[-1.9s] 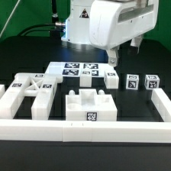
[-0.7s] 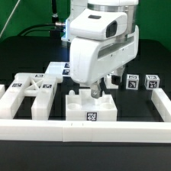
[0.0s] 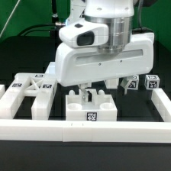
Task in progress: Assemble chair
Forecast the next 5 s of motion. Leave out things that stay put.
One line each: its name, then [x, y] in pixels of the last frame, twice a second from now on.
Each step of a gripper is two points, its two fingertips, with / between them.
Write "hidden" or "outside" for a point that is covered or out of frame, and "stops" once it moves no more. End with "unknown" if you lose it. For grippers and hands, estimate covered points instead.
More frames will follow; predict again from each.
white chair seat: [91, 107] [91, 107] [90, 108] [89, 108] [95, 109] [112, 111] [129, 114] [134, 114] stops
gripper: [90, 101]/[118, 95] [91, 101]/[122, 99] [93, 108]/[123, 106] [103, 107]/[113, 107] [108, 107]/[109, 107] [124, 112]/[126, 111] [147, 116]/[148, 116] [155, 117]/[157, 117] [149, 107]/[163, 107] [124, 78]/[155, 75] [110, 73]/[139, 70]

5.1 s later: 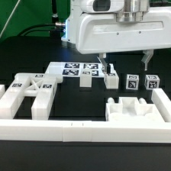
white chair leg: [111, 78] [111, 78] [111, 78] [111, 78] [111, 78] [111, 78] hidden hidden hidden hidden [108, 65]
gripper: [110, 73]/[139, 71] [102, 79]/[129, 77] [103, 78]/[130, 75] [95, 75]/[121, 73] [98, 76]/[124, 74] [97, 80]/[122, 78] [96, 81]/[121, 79] [97, 81]/[121, 82] [104, 83]/[116, 83] [105, 79]/[116, 79] [101, 66]/[113, 64]

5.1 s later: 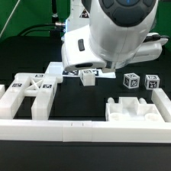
white chair leg: [108, 65] [112, 65] [115, 68] [123, 70] [130, 76] [143, 81] [162, 90] [160, 95] [158, 97] [160, 100] [160, 100]
gripper: [101, 66]/[113, 64] [105, 67]/[118, 65] [104, 70]/[118, 68] [121, 64]/[136, 62] [123, 67]/[138, 66] [133, 71]/[148, 70] [159, 81]/outside [156, 86]/[169, 84] [154, 89]/[168, 88] [156, 92]/[169, 90] [147, 92]/outside

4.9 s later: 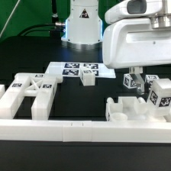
white chair seat: [135, 114] [135, 114] [135, 114] [135, 114] [135, 114] [135, 114] [134, 113] [137, 112] [141, 113] stops
white chair leg: [160, 100] [160, 100] [160, 100] [160, 100] [160, 100] [159, 100] [157, 100] [158, 102] [162, 102] stops
gripper: [148, 93]/outside [144, 88]/outside [142, 84]/outside [139, 89]/outside [142, 92]/outside [149, 92]/[169, 87] [152, 91]/[167, 88] [151, 90]/[168, 91] [159, 90]/outside [156, 88]/outside [150, 91]/outside

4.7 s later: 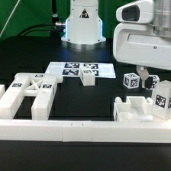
gripper: [153, 88]/outside [152, 93]/outside [151, 96]/outside [156, 98]/outside [161, 96]/outside [159, 95]/outside [158, 95]/outside [157, 94]/[169, 98] [154, 93]/outside [149, 93]/outside [148, 95]/outside

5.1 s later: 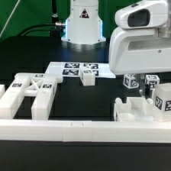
gripper: [149, 95]/outside [157, 96]/outside [158, 95]/outside [156, 94]/outside [158, 91]/[169, 96] [158, 90]/outside [153, 89]/outside [149, 89]/outside [146, 92]/outside [152, 95]/outside [157, 95]/outside

